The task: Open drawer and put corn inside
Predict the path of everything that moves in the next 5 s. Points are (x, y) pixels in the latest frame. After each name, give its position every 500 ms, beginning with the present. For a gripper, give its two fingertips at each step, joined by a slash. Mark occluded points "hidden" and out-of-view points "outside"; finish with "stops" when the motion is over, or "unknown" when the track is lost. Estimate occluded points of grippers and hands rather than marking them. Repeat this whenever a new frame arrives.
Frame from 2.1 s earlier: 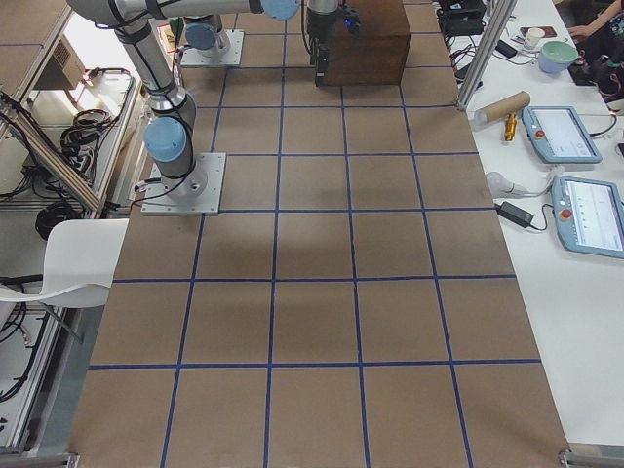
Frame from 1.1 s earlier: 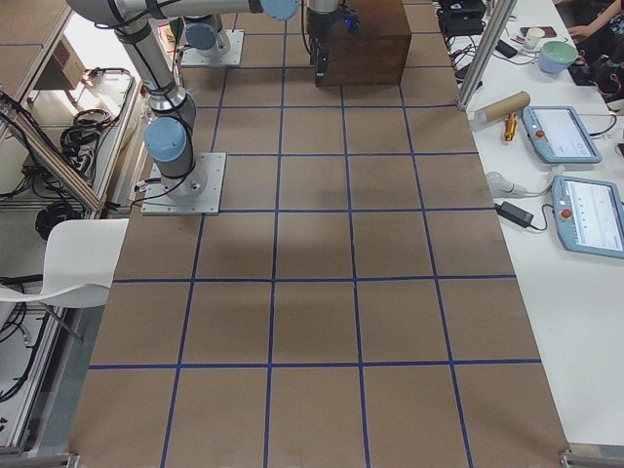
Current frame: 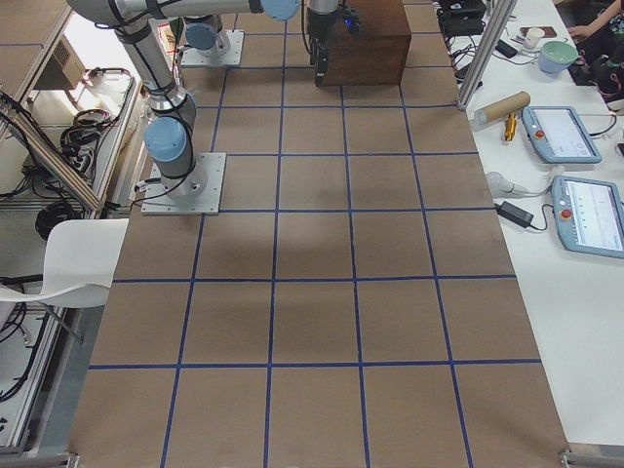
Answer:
robot's left gripper: outside outside outside outside outside outside outside outside/(344, 4) (348, 2)/(351, 5) (349, 7)/(352, 9) (349, 12)/(351, 14)

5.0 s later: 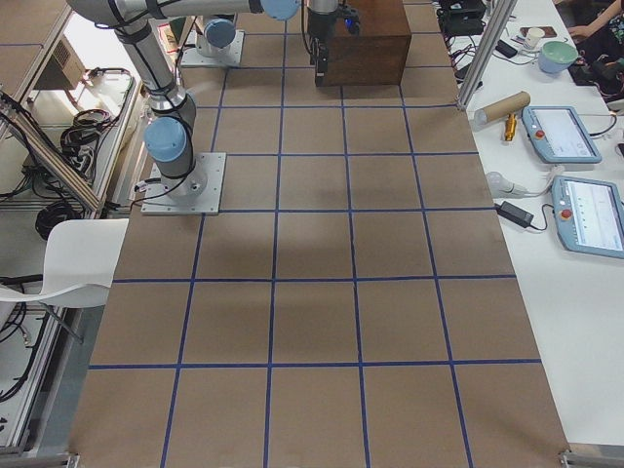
robot's left gripper: (349, 12)/(351, 14) (348, 16)/(351, 18) (348, 15)/(350, 18) (346, 12)/(349, 14) (341, 6)/(345, 8) (338, 2)/(343, 4) outside/(341, 1) outside outside outside outside/(336, 4)

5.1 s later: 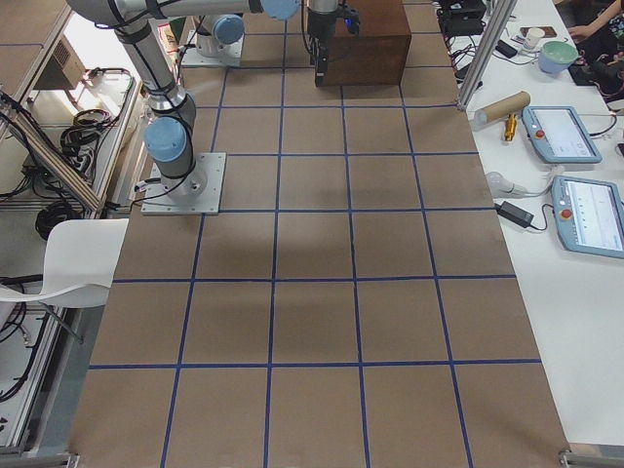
robot's left gripper: outside/(335, 7) (335, 4)/(334, 12) (336, 6)/(334, 13) (335, 9)/(334, 13) (335, 8)/(334, 12) (337, 3)/(337, 4) outside outside outside outside outside

